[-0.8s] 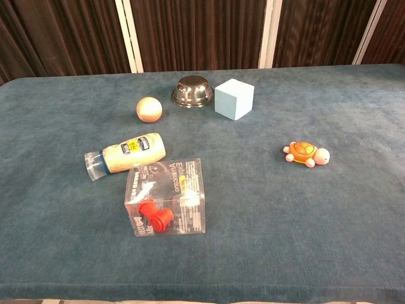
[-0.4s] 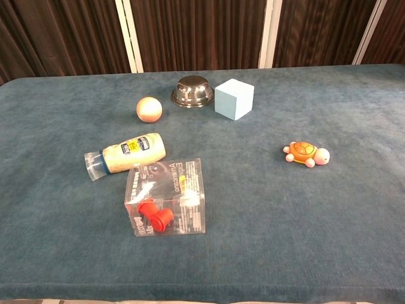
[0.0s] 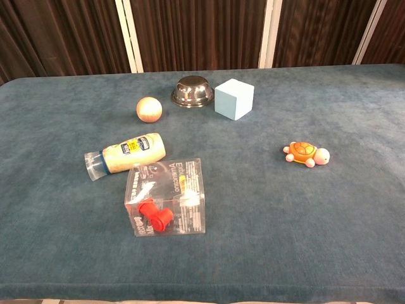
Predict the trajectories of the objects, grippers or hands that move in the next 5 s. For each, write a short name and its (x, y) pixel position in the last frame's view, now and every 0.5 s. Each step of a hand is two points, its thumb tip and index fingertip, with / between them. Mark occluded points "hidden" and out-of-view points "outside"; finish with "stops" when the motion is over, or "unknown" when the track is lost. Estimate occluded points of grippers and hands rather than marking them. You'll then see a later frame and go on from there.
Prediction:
orange and pink toy turtle: (306, 154) (306, 154) (306, 154) (306, 152) (310, 146) (319, 148) (323, 152) (323, 152) (324, 154) (331, 153) (334, 146)
robot hand: outside (342, 155)/(326, 118) (322, 162)/(310, 131) (303, 161)/(297, 142) (303, 153)/(300, 139) (318, 159)/(309, 130) (336, 161)/(319, 118) (336, 158)/(320, 119) (317, 167)/(310, 143) (313, 160)/(316, 149) (319, 147)/(313, 139)

